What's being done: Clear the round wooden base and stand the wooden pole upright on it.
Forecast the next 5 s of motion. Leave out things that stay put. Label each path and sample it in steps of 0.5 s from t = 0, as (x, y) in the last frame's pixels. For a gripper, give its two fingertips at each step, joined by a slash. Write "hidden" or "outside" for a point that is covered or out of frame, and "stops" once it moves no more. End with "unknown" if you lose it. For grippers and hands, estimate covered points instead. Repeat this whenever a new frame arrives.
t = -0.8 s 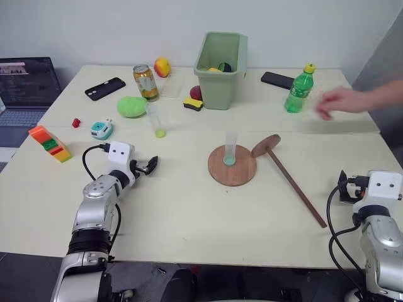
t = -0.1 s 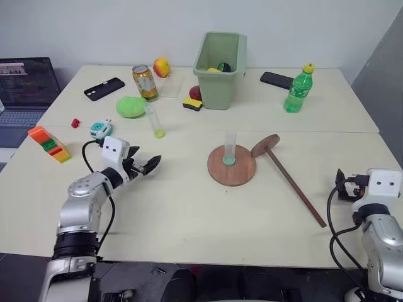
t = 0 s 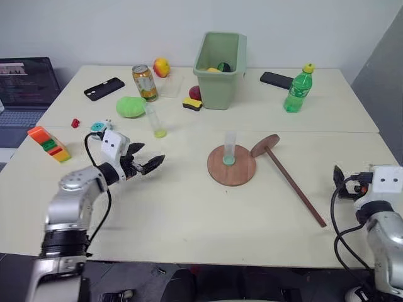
clear tube with teal cap: (230, 148) (230, 148) (230, 148) (224, 144) (206, 130) (180, 98) (128, 100) (117, 121) (127, 124) stops
left gripper: (165, 155)/(145, 144) (227, 150)/(219, 126) (237, 147)/(230, 129) (234, 139)/(227, 127) (213, 120)/(206, 113) (187, 86)/(178, 82) (132, 86)/(122, 84) (121, 107)/(109, 106) (133, 111)/(116, 109) (125, 109)/(99, 104) (152, 152)/(137, 129)
right gripper: (335, 165)/(372, 166) (264, 178)/(288, 158) (263, 175)/(289, 155) (261, 171)/(288, 152) (255, 168)/(282, 147) (249, 168)/(274, 145) (244, 169)/(265, 146) (238, 171)/(257, 144) (238, 170)/(258, 142) (241, 172)/(261, 147) (275, 157)/(297, 138)

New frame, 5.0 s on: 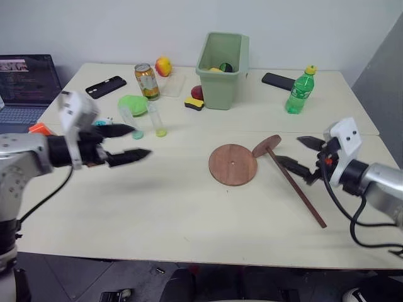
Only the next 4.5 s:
wooden pole with disc top: (285, 173) (285, 173) (282, 170) (274, 161) (264, 123) (254, 81) (251, 99) (252, 103) (244, 107) (240, 113)
left gripper: (152, 152)/(137, 129) (187, 165)/(178, 136) (201, 169)/(194, 138) (201, 167)/(194, 136) (197, 174)/(186, 146) (191, 182)/(175, 158) (191, 180)/(175, 155) (192, 179)/(176, 154) (191, 175)/(175, 151) (190, 171)/(173, 148)
right gripper: (275, 157)/(297, 138) (266, 162)/(283, 149) (259, 162)/(272, 153) (257, 152)/(267, 144) (251, 113)/(260, 109) (245, 70)/(253, 69) (244, 87)/(253, 87) (245, 90)/(254, 91) (235, 100)/(244, 99) (229, 108)/(239, 107)

